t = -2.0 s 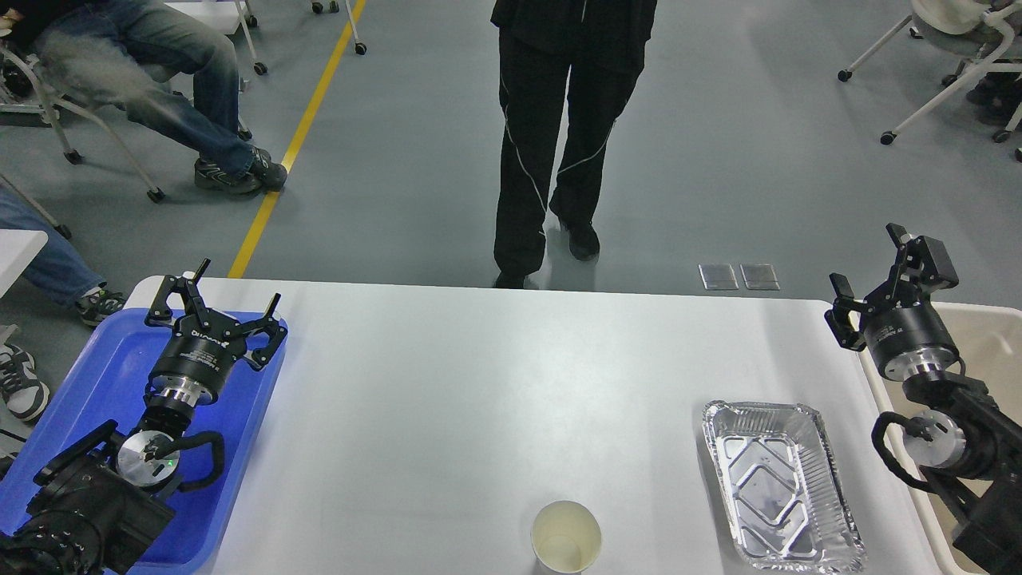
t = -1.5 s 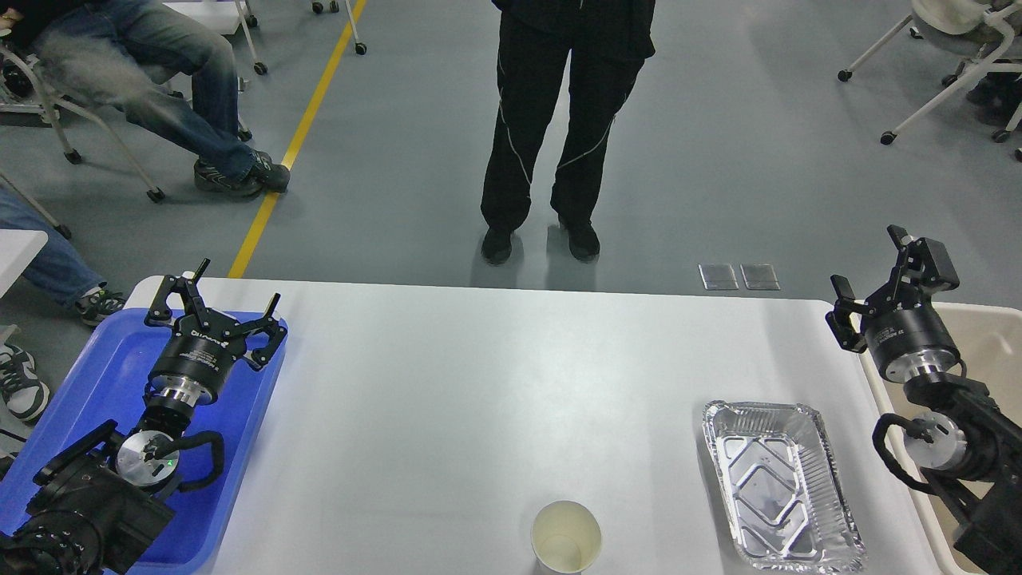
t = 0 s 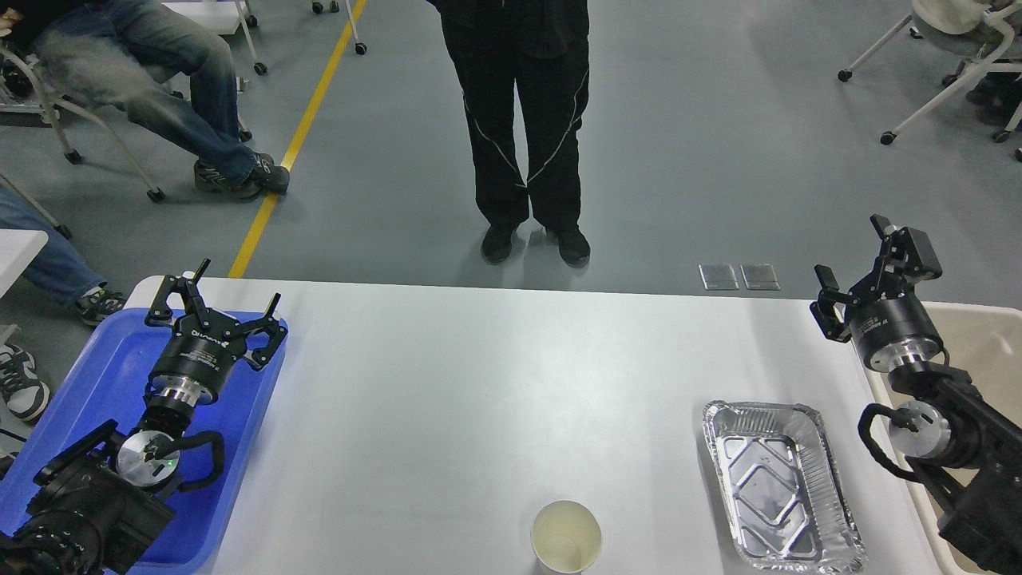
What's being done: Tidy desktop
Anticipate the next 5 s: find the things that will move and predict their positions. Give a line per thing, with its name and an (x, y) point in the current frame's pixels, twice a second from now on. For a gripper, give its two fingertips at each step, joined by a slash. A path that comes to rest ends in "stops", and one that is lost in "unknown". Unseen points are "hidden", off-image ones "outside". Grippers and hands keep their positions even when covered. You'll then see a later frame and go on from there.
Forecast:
white paper cup: (565, 543) (565, 543) (565, 543) (565, 543) (565, 543) (565, 543) (565, 543) (568, 544) (572, 545) (576, 537) (583, 459)
robot's right gripper: (890, 212)/(837, 256) (892, 162)/(858, 217) (818, 122)/(826, 173) (684, 229)/(727, 233) (582, 357)/(624, 327) (559, 456)/(594, 410) (549, 520)/(583, 472) (544, 533)/(578, 488) (560, 528)/(560, 528) (559, 533)/(559, 533) (572, 451)/(572, 451)

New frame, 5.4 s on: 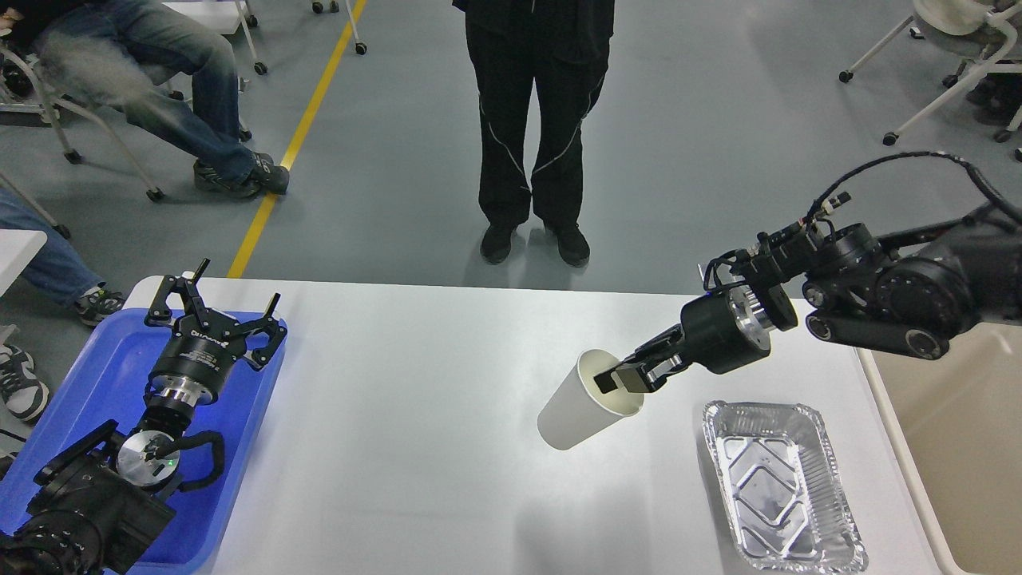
white paper cup: (589, 399) (621, 306) (713, 234) (868, 206) (1011, 236) hidden hidden (1003, 423) hidden hidden hidden
robot's right gripper: (581, 376)/(581, 376) (570, 296)/(570, 296) (672, 217)/(672, 217) (893, 190)/(893, 190) outside outside outside outside (1015, 405)/outside outside outside

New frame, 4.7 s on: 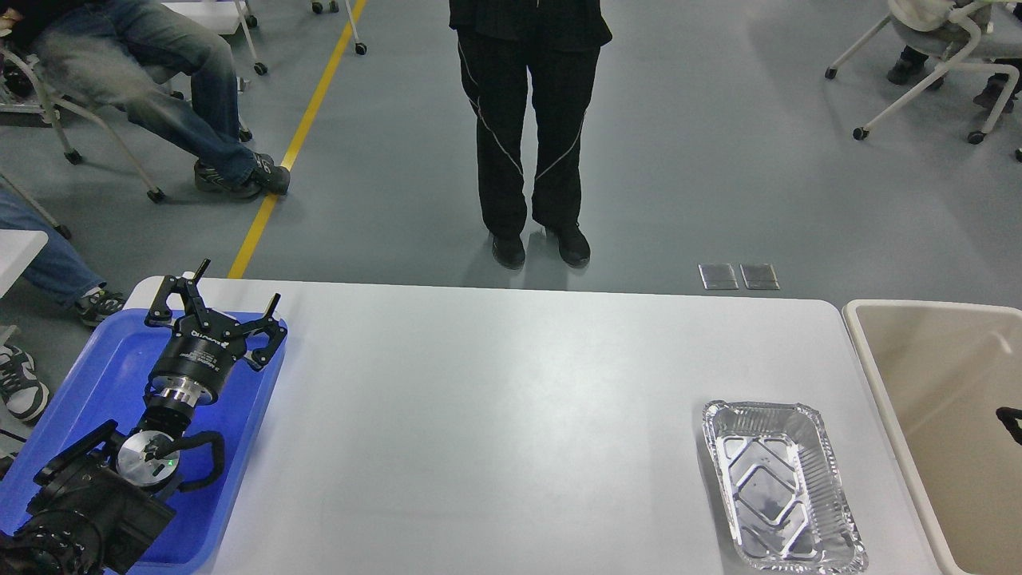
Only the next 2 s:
robot's right gripper: outside outside/(998, 214) (997, 58)/(930, 121) (886, 165)/(829, 212) (848, 230)/(798, 273)

